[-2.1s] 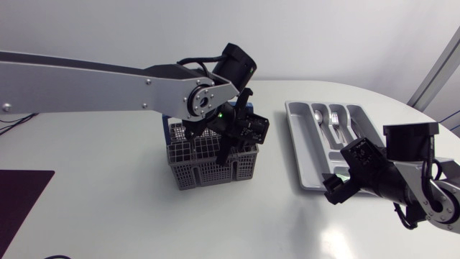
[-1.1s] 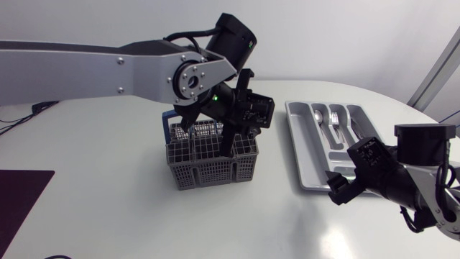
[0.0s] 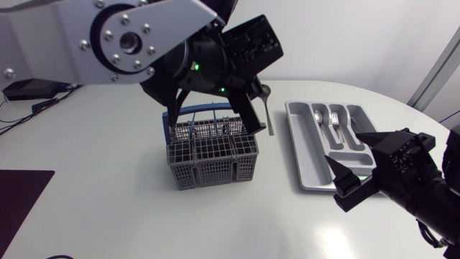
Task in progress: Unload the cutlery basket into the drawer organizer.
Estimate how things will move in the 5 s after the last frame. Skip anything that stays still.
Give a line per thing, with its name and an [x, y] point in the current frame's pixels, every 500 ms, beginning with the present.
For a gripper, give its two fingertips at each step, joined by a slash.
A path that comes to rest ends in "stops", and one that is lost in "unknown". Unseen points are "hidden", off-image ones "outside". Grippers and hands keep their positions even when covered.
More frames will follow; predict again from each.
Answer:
small metal spoon: [267, 107] [292, 125] [300, 122] [303, 122] [303, 122] [303, 128] [303, 141] [337, 153] [350, 165] [360, 178] [363, 183]
robot's left gripper: [261, 94]/[261, 95] [279, 111]/[279, 111] [291, 119]/[291, 119] [292, 116]/[292, 116] [292, 116]/[292, 116] [290, 117]/[292, 118] [265, 89]/[292, 110] [208, 44]/[242, 62] [172, 60]/[203, 79] [157, 74]/[186, 94] [125, 75]/[151, 93]
robot's right gripper: [323, 159]/[355, 136] [305, 140]/[334, 119] [290, 134]/[313, 118] [291, 129]/[305, 119] [295, 126]/[301, 122] [298, 125]/[299, 125] [296, 139]/[297, 139] [327, 152]/[328, 152] [343, 168]/[343, 167] [354, 183]/[354, 183] [361, 174]/[363, 160]

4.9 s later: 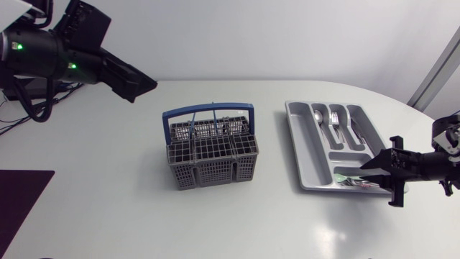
grey cutlery basket with blue handle: [212, 149] [212, 149] [212, 149] [212, 149] [212, 149] [213, 150] [217, 154] [225, 160] stops
blue chopstick: [192, 135] [192, 135] [192, 135] [192, 135] [192, 135] [191, 139] [197, 152] [215, 171] [222, 178] stops
blue chopstick: [216, 128] [216, 128] [216, 128] [216, 128] [216, 128] [214, 129] [209, 136] [206, 149] [204, 155] stops
robot's left gripper: [132, 75]/[159, 92] [119, 87]/[143, 104] [151, 110]/[169, 124] [164, 107]/[173, 113] [171, 115]/[174, 117] [177, 137]/[179, 139] [180, 158]/[181, 160] [203, 186]/[204, 190] [168, 142]/[170, 145] [173, 128]/[174, 130] [188, 135]/[189, 137]
robot's right gripper: [359, 180]/[359, 170] [334, 164]/[340, 141] [274, 177]/[281, 151] [253, 186]/[255, 176] [245, 174]/[245, 173] [252, 158]/[252, 158] [252, 147]/[252, 147] [243, 132]/[243, 132] [276, 125]/[276, 125] [295, 162]/[295, 162] [274, 179]/[274, 179]

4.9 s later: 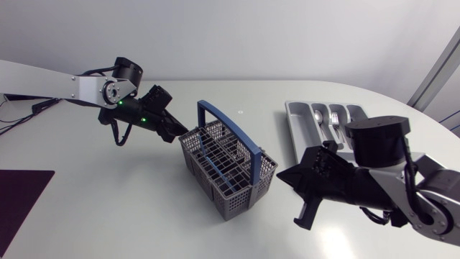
grey cutlery basket with blue handle: [228, 163] [225, 161] [217, 149] [211, 143] [212, 143] [212, 143] [212, 143] [212, 143] [212, 143] [212, 143] [215, 145]
blue chopstick: [222, 178] [222, 176] [232, 158] [234, 149] [234, 148] [234, 148] [234, 148] [234, 148] hidden hidden [237, 140]
blue chopstick: [204, 155] [202, 151] [204, 149] [204, 145] [205, 145] [205, 145] [205, 145] [205, 145] [205, 145] [205, 145] [209, 149]
robot's left gripper: [187, 135]/[189, 137] [186, 141]/[187, 143] [176, 147]/[178, 149] [170, 153]/[171, 155] [161, 144]/[162, 146] [151, 130]/[153, 134] [177, 143]/[178, 147] [185, 148]/[186, 153] stops
robot's right gripper: [277, 177]/[277, 177] [266, 174]/[266, 174] [260, 145]/[260, 145] [253, 130]/[253, 130] [272, 125]/[272, 125] [283, 127]/[286, 123] [242, 156]/[248, 146] [228, 150]/[234, 140] [224, 146]/[229, 137] [224, 139]/[225, 138] [225, 130]/[225, 130]

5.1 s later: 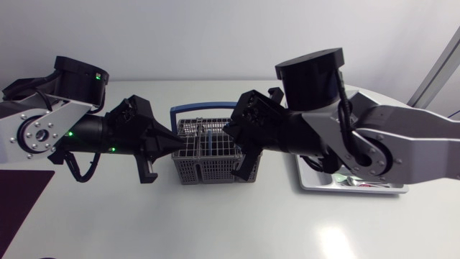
blue chopstick: [237, 140] [272, 111] [294, 114] [308, 138] [314, 151] [311, 156] [305, 158] [305, 158] [305, 158] [305, 158] hidden
robot's left gripper: [184, 148]/[186, 152] [184, 146]/[186, 151] [183, 147]/[185, 153] [175, 141]/[179, 151] [161, 130]/[174, 150] [150, 124]/[166, 141] [130, 112]/[150, 127] [97, 104]/[123, 117] [72, 116]/[111, 131] [55, 137]/[97, 145] [60, 159]/[100, 162]
robot's right gripper: [224, 130]/[224, 130] [237, 100]/[237, 99] [321, 96]/[322, 96] [316, 127]/[317, 127] [305, 131]/[306, 131] [302, 135]/[307, 135] [299, 111]/[316, 107] [272, 109]/[292, 97] [227, 138]/[244, 121] [211, 153]/[225, 134] [209, 155]/[222, 137]

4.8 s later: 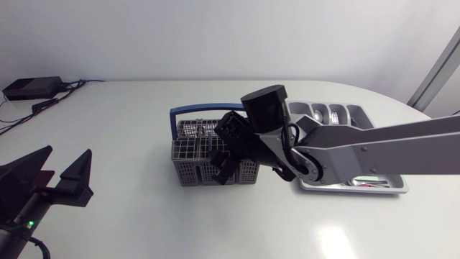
blue chopstick: [210, 151] [210, 151] [209, 151] [209, 149] [215, 139] [257, 123] [298, 107] [321, 105] [318, 126] [315, 146] [312, 153]
robot's left gripper: [57, 150]/[98, 155] [60, 161]/[100, 163] stops
robot's right gripper: [209, 154]/[222, 136] [207, 153]/[218, 137] [205, 146]/[209, 140] [206, 144]/[206, 143] [202, 123]/[202, 123] [226, 84]/[226, 83] [307, 72]/[308, 72] [326, 96]/[326, 96] [312, 122]/[312, 122] [309, 134]/[309, 134] [300, 140]/[303, 140]

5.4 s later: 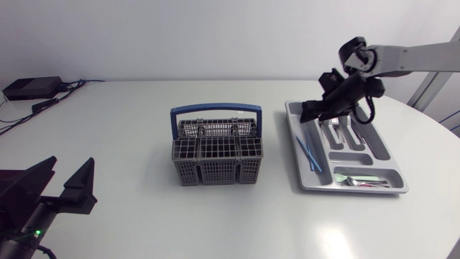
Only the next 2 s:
robot's right gripper: [300, 124]/[319, 123] [329, 114]/[357, 109] [356, 119]/[393, 110] [380, 135]/[427, 127] [374, 150]/[420, 145]

